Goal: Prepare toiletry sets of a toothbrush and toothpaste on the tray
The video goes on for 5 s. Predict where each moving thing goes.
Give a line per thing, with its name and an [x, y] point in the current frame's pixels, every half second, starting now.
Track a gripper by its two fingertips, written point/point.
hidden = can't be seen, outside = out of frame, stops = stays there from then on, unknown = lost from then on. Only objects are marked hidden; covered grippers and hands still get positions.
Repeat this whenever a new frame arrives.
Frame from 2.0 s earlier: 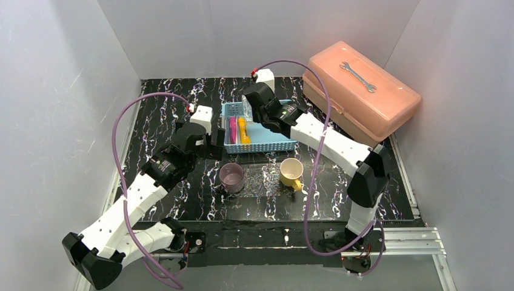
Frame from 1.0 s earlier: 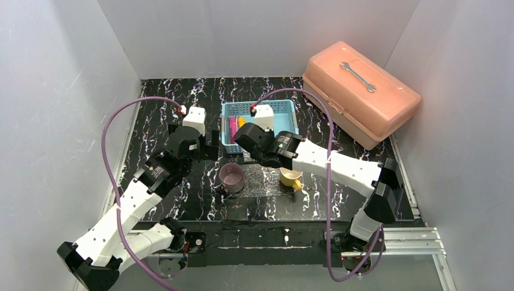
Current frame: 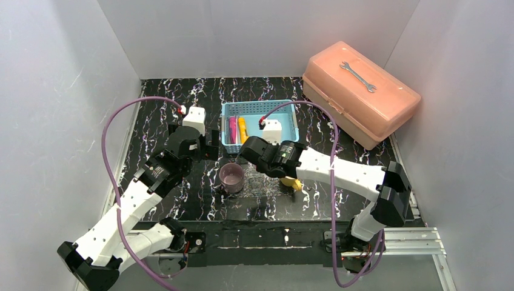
robot's right gripper: [264, 162]/[266, 162] [266, 173]/[268, 173] [266, 178]/[268, 178] [264, 179]/[266, 178] [264, 179]/[265, 179] [263, 178]/[269, 178] [255, 167]/[262, 166] [249, 149]/[257, 147] [252, 129]/[262, 128] [243, 127]/[258, 124] [240, 126]/[256, 124]

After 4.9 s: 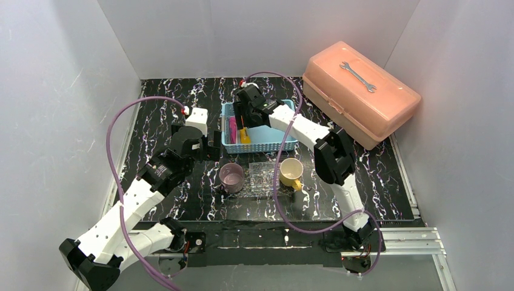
yellow toothpaste tube: [243, 131] [243, 131] [243, 131] [243, 131] [249, 128] [256, 123] [261, 125] [264, 143] [267, 164] [274, 171] [268, 176]
robot's left gripper: [190, 138]/[215, 144] [191, 137]/[216, 143] [191, 137]/[216, 143] [191, 137]/[216, 143] [191, 137]/[216, 143] [194, 138]/[219, 143] [213, 142]/[235, 151] [234, 153]/[250, 166] [245, 163]/[259, 168] [250, 161]/[261, 160] [250, 165]/[258, 160]
robot's right gripper: [240, 125]/[256, 122] [239, 125]/[253, 123] [240, 131]/[251, 130] [243, 130]/[245, 130] [249, 123]/[251, 122] [252, 109]/[254, 109] [260, 125]/[262, 124] [262, 142]/[264, 141] [265, 164]/[267, 161] [266, 171]/[268, 167] [263, 174]/[264, 171]

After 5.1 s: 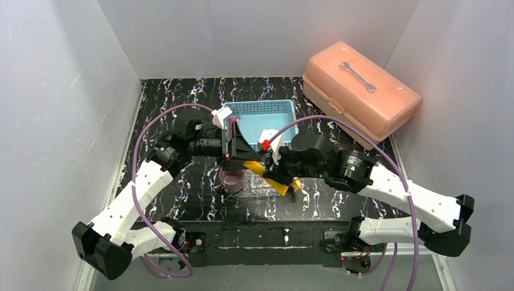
yellow toothpaste tube: [267, 177] [265, 176] [263, 176] [261, 175] [247, 158] [245, 148] [243, 139] [243, 127] stops
robot's left gripper: [250, 165]/[259, 159] [250, 167]/[257, 164] [251, 167]/[255, 165] [251, 168]/[254, 167] [234, 152]/[236, 151] [228, 143]/[230, 141] [225, 136]/[227, 134] [225, 127]/[226, 124] stops
robot's right gripper: [263, 175]/[265, 171] [261, 173]/[263, 169] [258, 173]/[259, 169] [254, 178]/[261, 163] [253, 165]/[266, 149] [268, 126]/[283, 121] [266, 124]/[277, 126] [262, 123]/[267, 126] [259, 118]/[260, 121] [254, 120]/[255, 122] [251, 119]/[252, 121]

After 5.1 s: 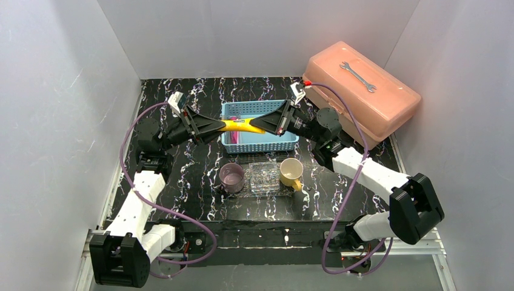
yellow toothpaste tube: [243, 126] [244, 130] [247, 132] [252, 134] [261, 145] [261, 154] [262, 159] [262, 161] [262, 163] [260, 163] [256, 165]
robot's left gripper: [226, 128]/[225, 126] [227, 134]/[227, 131] [227, 139]/[227, 132] [224, 142]/[228, 135] [221, 145]/[230, 141] [215, 149]/[229, 149] [205, 149]/[222, 149] [204, 153]/[222, 153] stops
robot's right gripper: [251, 121]/[251, 121] [252, 125]/[252, 125] [257, 126]/[257, 126] [262, 125]/[262, 125] [266, 137]/[266, 137] [259, 150]/[260, 150] [265, 156]/[265, 155] [264, 158]/[264, 157] [262, 159]/[262, 158] [257, 158]/[258, 157] [255, 159]/[255, 159]

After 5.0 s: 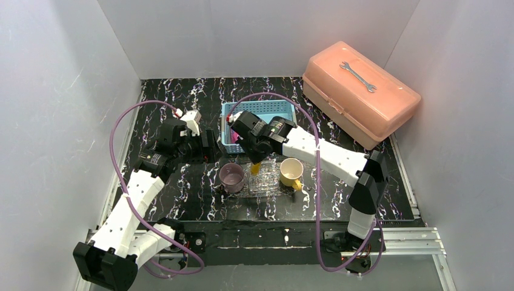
robot's right gripper: [255, 158]/[255, 158] [255, 161]/[255, 161] [255, 164]/[256, 164] [254, 165]/[257, 163] [247, 159]/[254, 155] [240, 135]/[251, 130] [238, 126]/[249, 124] [235, 128]/[245, 126] [231, 127]/[241, 126] [230, 127]/[238, 126] [230, 128]/[237, 127]

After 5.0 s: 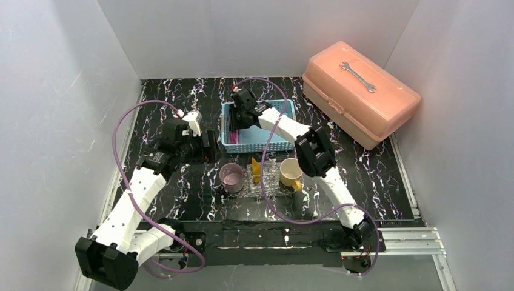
pink toothpaste tube: [233, 130] [233, 130] [236, 127] [237, 121] [241, 117] [246, 124] [256, 141] [265, 158] [266, 168] [263, 172] [262, 173]
robot's left gripper: [202, 154]/[221, 155] [202, 154]/[221, 155] [202, 154]/[221, 155] [202, 154]/[221, 155] [203, 154]/[222, 155] [213, 156]/[231, 158] [231, 157]/[243, 162] [242, 156]/[247, 161] [247, 160]/[248, 164] [248, 163]/[248, 166] [248, 165]/[248, 167]
robot's right gripper: [230, 128]/[236, 127] [231, 127]/[236, 126] [233, 119]/[238, 119] [236, 113]/[241, 113] [238, 107]/[243, 106] [245, 123]/[250, 121] [254, 143]/[257, 140] [260, 157]/[262, 153] [256, 170]/[256, 165] stops

